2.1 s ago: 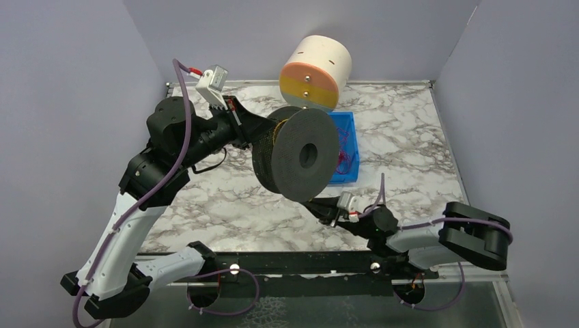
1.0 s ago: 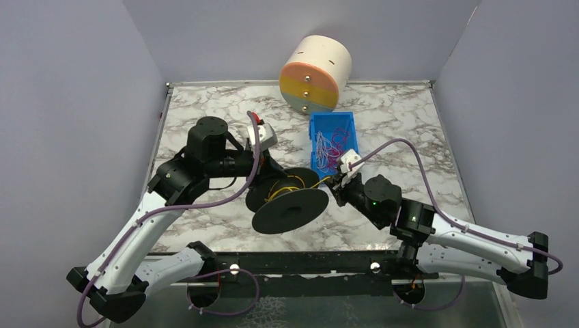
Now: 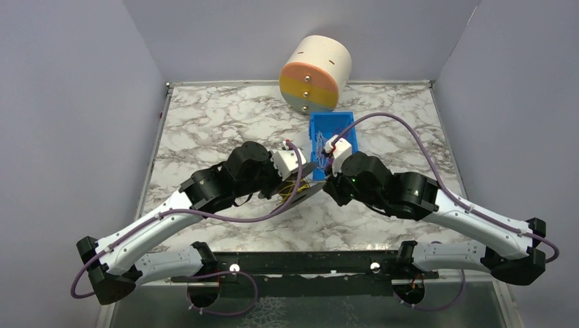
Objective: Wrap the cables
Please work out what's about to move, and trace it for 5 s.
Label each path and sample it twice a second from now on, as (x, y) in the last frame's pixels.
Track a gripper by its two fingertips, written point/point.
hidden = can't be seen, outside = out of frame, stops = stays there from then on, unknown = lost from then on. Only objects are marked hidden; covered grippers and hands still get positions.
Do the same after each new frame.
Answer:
black spool: (294, 188) (289, 183) (284, 177) (282, 170) (280, 166) (275, 156) (278, 150) (274, 140) (280, 147) stops
yellow cable: (293, 189) (290, 183) (287, 175) (292, 185) (292, 188) (280, 164) (279, 153) (271, 145) (271, 156) stops
robot's left gripper: (286, 177)/(286, 177) (278, 168)/(278, 168) (272, 161)/(272, 161) (270, 154)/(270, 154) (269, 149)/(269, 149) (262, 138)/(262, 138) (264, 137)/(264, 137) (255, 128)/(255, 128) (259, 133)/(259, 133) stops
robot's right gripper: (325, 186)/(325, 185) (309, 184)/(309, 184) (285, 182)/(285, 182) (275, 180)/(275, 180) (274, 179)/(274, 179) (276, 194)/(277, 194) (279, 197)/(279, 197) (286, 202)/(286, 202) (290, 198)/(290, 198) (285, 200)/(292, 197) (266, 204)/(275, 193)

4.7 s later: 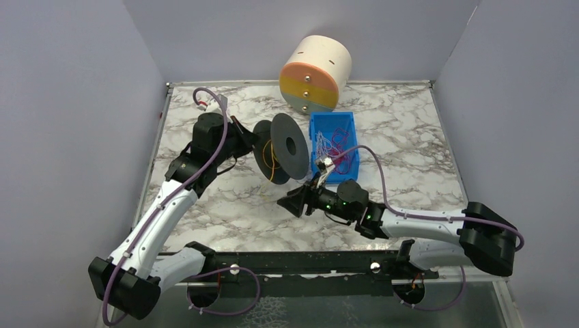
black spool: (280, 149) (282, 145) (283, 142) (283, 142) (285, 143) (286, 143) (287, 143) (291, 146) (294, 160) (296, 173) (297, 181)
yellow cable: (271, 159) (271, 158) (272, 158) (272, 160) (273, 160) (273, 159) (275, 157) (278, 159) (277, 164) (279, 172) (281, 177)
robot's left gripper: (258, 137)/(258, 137) (258, 135)/(258, 135) (257, 134)/(257, 134) (257, 134)/(257, 134) (259, 135)/(259, 135) (259, 135)/(259, 135) (260, 134)/(260, 134) (265, 134)/(265, 134) (271, 141)/(271, 141) (278, 154)/(278, 154) (280, 165)/(280, 165)
robot's right gripper: (278, 201)/(287, 193) (262, 204)/(271, 194) (260, 199)/(270, 190) (265, 201)/(275, 191) (264, 199)/(272, 191) (268, 193)/(268, 193) (283, 190)/(283, 190) (311, 186)/(311, 186) (321, 176)/(321, 176) (325, 182)/(325, 182) (326, 183)/(326, 183)

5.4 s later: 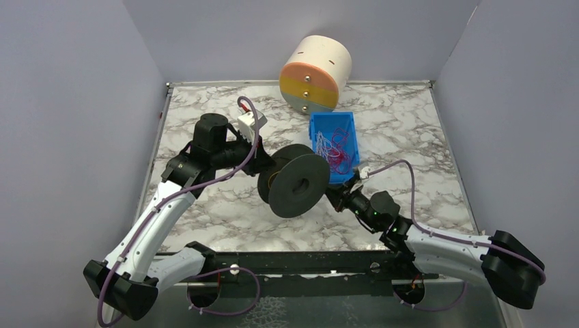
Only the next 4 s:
black spool: (293, 180) (282, 167) (266, 146) (255, 137) (251, 142) (248, 144) (249, 147) stops
yellow cable: (278, 177) (271, 169) (261, 148) (257, 136) hidden hidden hidden hidden hidden
robot's left gripper: (275, 161)/(275, 161) (268, 150)/(268, 150) (253, 132)/(253, 132) (248, 121)/(248, 121) (257, 129)/(257, 129) (264, 134)/(265, 135) (268, 141)/(276, 147) (269, 142)/(290, 153) (264, 135)/(291, 146)
robot's right gripper: (322, 186)/(322, 186) (317, 183)/(319, 181) (320, 177)/(323, 176) (325, 173)/(335, 170) (328, 185)/(348, 182) (334, 194)/(357, 193) (335, 200)/(359, 199) (341, 192)/(367, 195) (343, 176)/(371, 177)

